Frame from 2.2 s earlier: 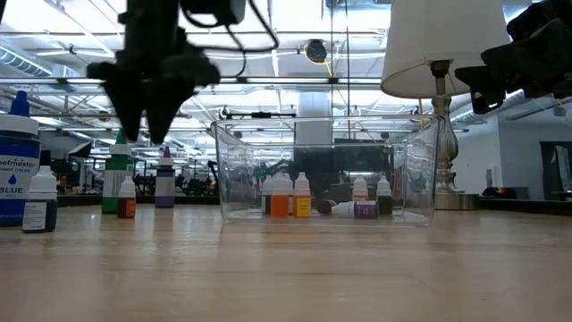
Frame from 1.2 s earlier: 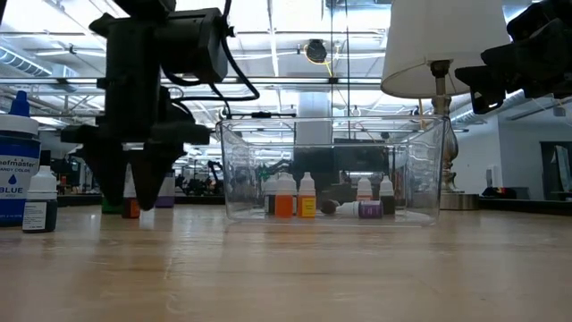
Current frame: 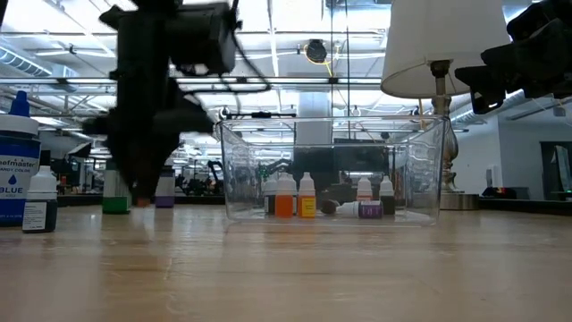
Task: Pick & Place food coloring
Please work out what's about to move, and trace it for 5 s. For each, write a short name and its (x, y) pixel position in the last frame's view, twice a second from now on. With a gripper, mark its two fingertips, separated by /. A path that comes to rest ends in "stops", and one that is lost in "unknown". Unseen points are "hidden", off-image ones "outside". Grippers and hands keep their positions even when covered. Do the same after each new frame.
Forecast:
small red-orange dropper bottle: (141, 187) (222, 101) (255, 121) (257, 159) (252, 182) (249, 196) stops
clear plastic bin: (333, 170) (338, 170) (336, 170) (329, 170) (319, 170) (313, 170) stops
robot's left gripper: (143, 199)/(150, 200) (229, 92)/(235, 90) (261, 138)/(265, 136) (260, 180)/(264, 180) (258, 185)/(265, 183) (262, 149)/(271, 144) (185, 72)/(179, 59) (121, 118)/(111, 108) (100, 136)/(75, 139) (54, 180)/(19, 191) (42, 209)/(8, 220)

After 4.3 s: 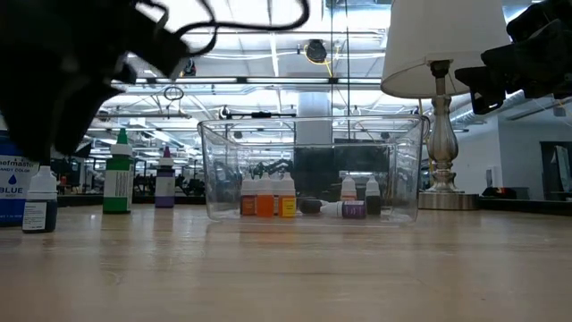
small dark dropper bottle: (41, 201) (42, 201) (43, 200) (44, 200) (44, 200) (145, 118) (205, 136) (265, 155) (264, 174) (263, 193) (263, 193)
robot's left gripper: (65, 156)/(35, 164) (45, 203)/(9, 215) (52, 208)/(23, 219) (48, 210)/(22, 219) (43, 213)/(31, 216) (142, 131)/(136, 131) (262, 80)/(263, 79) (262, 161)/(261, 162) (264, 183)/(262, 183) (266, 163)/(264, 162) (268, 23)/(271, 14)

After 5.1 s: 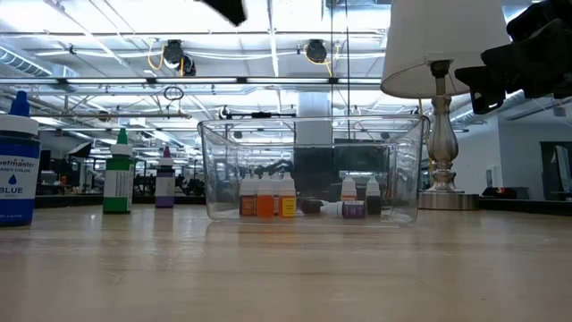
large purple food coloring bottle: (165, 180) (165, 180) (165, 180) (165, 180) (165, 180) (180, 157) (218, 99) (256, 42) (287, 98) (299, 145) (291, 174)
robot's left gripper: (244, 25)/(250, 21) (189, 79)/(197, 79) (152, 135)/(171, 135) (164, 161)/(183, 159) (160, 174)/(179, 173) (161, 179)/(178, 179) (172, 182)/(181, 182) (253, 60)/(259, 51) (304, 112)/(310, 109) (304, 161)/(310, 160) (295, 185)/(301, 186)

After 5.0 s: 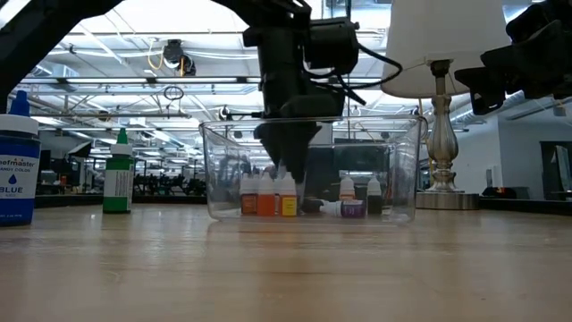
large green food coloring bottle: (119, 175) (119, 175) (119, 175) (119, 175) (121, 175) (124, 175) (194, 83) (241, 74) (257, 123) (256, 148) (254, 164)
robot's left gripper: (295, 185)/(301, 186) (302, 155)/(320, 149) (210, 90)/(224, 89) (148, 119)/(167, 122) (124, 167)/(144, 171) (118, 179)/(134, 183) (176, 127)/(185, 124) (254, 55)/(262, 46) (258, 140)/(266, 138) (257, 146)/(265, 146) (253, 161)/(261, 160)

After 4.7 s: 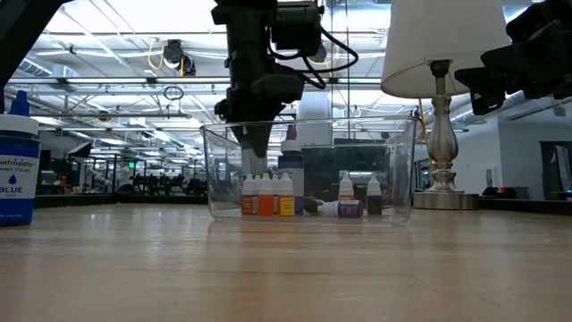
large green food coloring bottle: (255, 155) (254, 170) (253, 182) stops
large blue food coloring bottle: (16, 165) (16, 165) (16, 165) (16, 165) (16, 165) (16, 165) (16, 165) (20, 165) (137, 81) (211, 67) (222, 116)
clear plastic bin: (310, 170) (304, 170) (299, 171) stops
robot's left gripper: (253, 157)/(261, 157) (249, 161)/(265, 160) (250, 137)/(269, 133) (202, 75)/(219, 58) (83, 76)/(103, 73) (15, 140)/(31, 146) (16, 158)/(34, 165) (17, 160)/(25, 163) (134, 100)/(141, 92) (219, 58)/(224, 48) (226, 122)/(229, 116)

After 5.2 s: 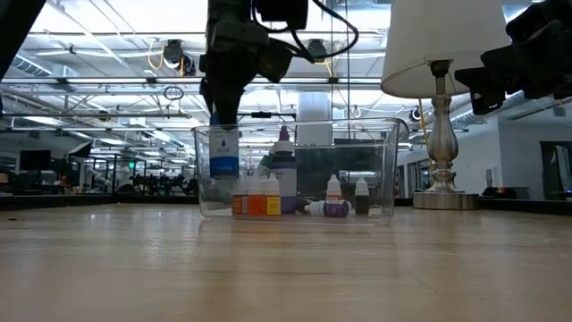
large blue food coloring bottle: (223, 137) (224, 149) (226, 163) (228, 169) stops
robot's left gripper: (223, 135)/(227, 131) (225, 144)/(228, 140) (223, 145)/(230, 137) (206, 96)/(215, 75) (97, 8)/outside outside outside outside outside outside outside

